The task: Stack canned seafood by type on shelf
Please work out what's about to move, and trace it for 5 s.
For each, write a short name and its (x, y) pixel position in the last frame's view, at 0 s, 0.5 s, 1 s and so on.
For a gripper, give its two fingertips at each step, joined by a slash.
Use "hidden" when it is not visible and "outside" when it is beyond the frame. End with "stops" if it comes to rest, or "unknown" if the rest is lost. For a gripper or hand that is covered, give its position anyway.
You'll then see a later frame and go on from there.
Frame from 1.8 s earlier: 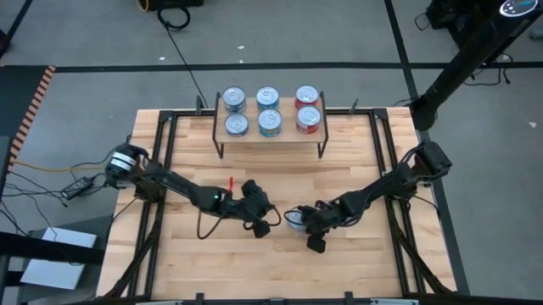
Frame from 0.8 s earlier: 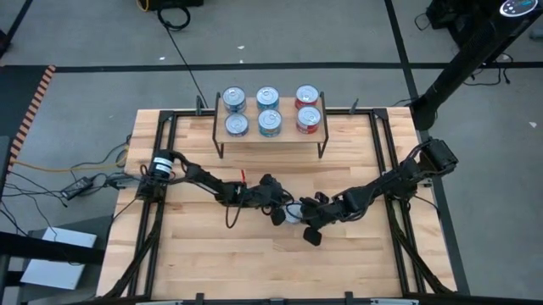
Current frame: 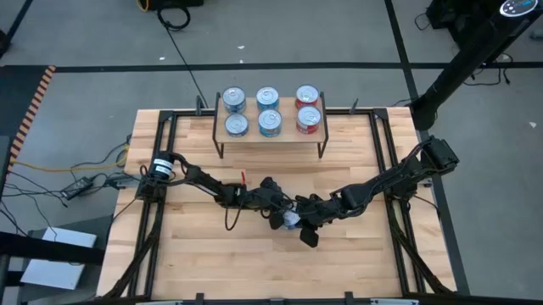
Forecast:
blue-label seafood can: (289, 218) (286, 215) (284, 210) (282, 204) (284, 204) (284, 207) (285, 211) (287, 215) (288, 212) stops
robot's left gripper: (291, 205)/(291, 205) (293, 208)/(293, 208) (290, 206)/(290, 207) (285, 190)/(285, 190) (284, 190)/(284, 190) (283, 195)/(283, 195) (285, 207)/(285, 207) (281, 208)/(282, 211) (276, 209)/(276, 210) (272, 222)/(272, 223) (279, 216)/(282, 223)
robot's right gripper: (295, 224)/(295, 224) (289, 218)/(289, 218) (286, 209)/(287, 209) (287, 213)/(288, 212) (287, 219)/(288, 219) (288, 216)/(288, 216) (285, 204)/(285, 204) (285, 204)/(285, 204) (299, 210)/(299, 210) (284, 222)/(284, 222) (296, 220)/(296, 219)

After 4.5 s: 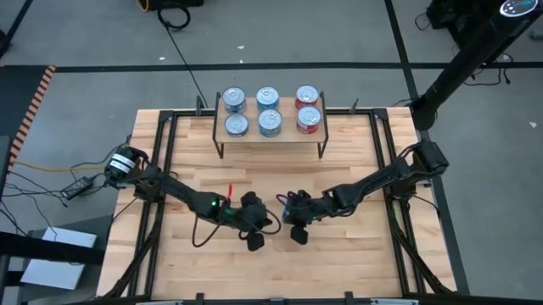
blue-label seafood can: (288, 209) (288, 209) (289, 209) (291, 209) (297, 208) (303, 208) (305, 207) (303, 206) (301, 206) hidden hidden
robot's left gripper: (272, 222)/(272, 223) (279, 216)/(282, 223) (289, 208)/(298, 220) (286, 210)/(299, 218) (281, 206)/(298, 216) (294, 196)/(304, 213) (306, 192)/(309, 210) (304, 194)/(304, 213) (298, 194)/(298, 212) (297, 198)/(297, 211) (295, 198)/(296, 206)
robot's right gripper: (284, 222)/(284, 222) (296, 220)/(296, 219) (322, 204)/(322, 203) (327, 205)/(327, 204) (327, 206)/(327, 205) (328, 207)/(328, 206) (328, 206)/(328, 204) stops

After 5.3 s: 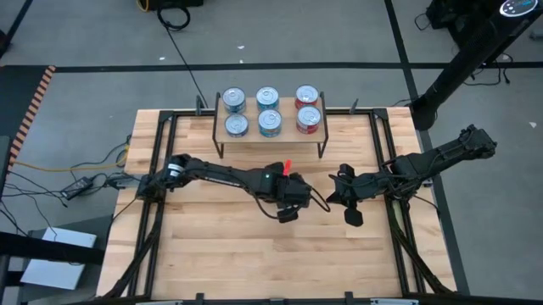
robot's left gripper: (287, 187)/(289, 195) (272, 177)/(276, 185) (276, 181)/(280, 189) (247, 154)/(253, 161) (230, 122)/(235, 129) (232, 117)/(236, 124) (233, 118)/(237, 126) (233, 121)/(237, 131) stops
robot's right gripper: (327, 203)/(327, 201) (327, 202)/(327, 200) (327, 201)/(327, 200) (326, 197)/(326, 195) (324, 190)/(324, 189) (322, 183)/(323, 182) (321, 178)/(322, 177) stops

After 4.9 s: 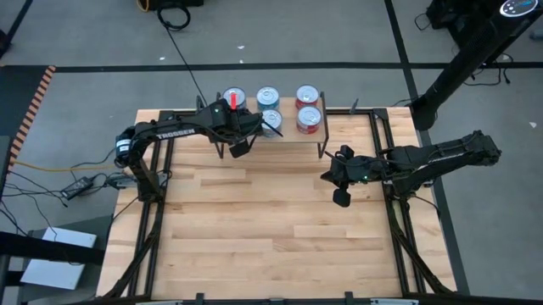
blue-label seafood can: hidden hidden hidden hidden hidden (254, 139) (266, 201) (271, 243) (280, 250) stops
robot's left gripper: (231, 125)/(235, 134) (228, 125)/(238, 141) (232, 122)/(241, 136) (236, 122)/(236, 122) (241, 134)/(241, 134) (242, 129)/(242, 129) (260, 141)/(260, 141) (274, 213)/(274, 213) (266, 243)/(266, 243) (262, 228)/(262, 228) (275, 231)/(275, 231)
robot's right gripper: (321, 178)/(321, 177) (321, 179)/(321, 177) (321, 179)/(321, 177) (321, 180)/(321, 178) (322, 180)/(322, 179) (322, 180)/(322, 179) (322, 183)/(322, 181) (321, 197)/(321, 196) (308, 233)/(308, 233) (300, 259)/(300, 258) (289, 261)/(289, 261)

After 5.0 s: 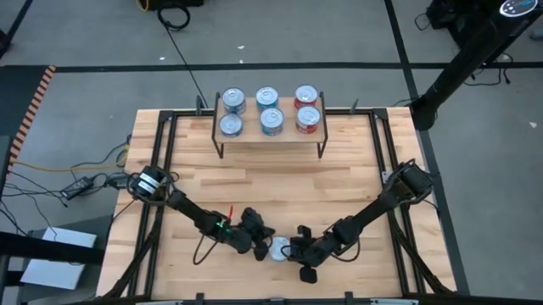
robot's left gripper: (275, 231)/(275, 231) (279, 237)/(279, 237) (279, 247)/(279, 247) (278, 246)/(279, 249) (275, 236)/(278, 244) (267, 240)/(270, 255) (273, 250)/(280, 268) (268, 248)/(277, 265) (269, 247)/(277, 264) (271, 251)/(275, 259) (264, 244)/(266, 252)
robot's right gripper: (289, 261)/(289, 261) (282, 256)/(282, 255) (282, 246)/(282, 245) (283, 249)/(283, 247) (283, 250)/(283, 248) (284, 251)/(284, 247) (284, 250)/(284, 246) (284, 250)/(285, 246) (284, 250)/(285, 246) (284, 250)/(285, 246) (296, 234)/(297, 230)

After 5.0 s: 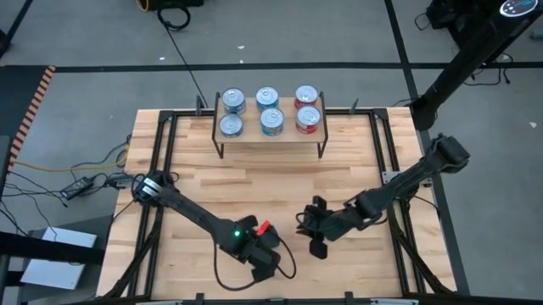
robot's left gripper: (264, 244)/(266, 252) (257, 188)/(261, 196) (245, 127)/(251, 134) (231, 121)/(235, 127) (220, 126)/(224, 132) (222, 125)/(226, 132) (245, 124)/(248, 132) (233, 127)/(237, 134) (236, 126)/(240, 133) (232, 122)/(236, 129) (230, 120)/(235, 130)
robot's right gripper: (296, 234)/(297, 230) (305, 220)/(306, 215) (311, 217)/(312, 213) (322, 211)/(323, 206) (321, 197)/(322, 192) stops

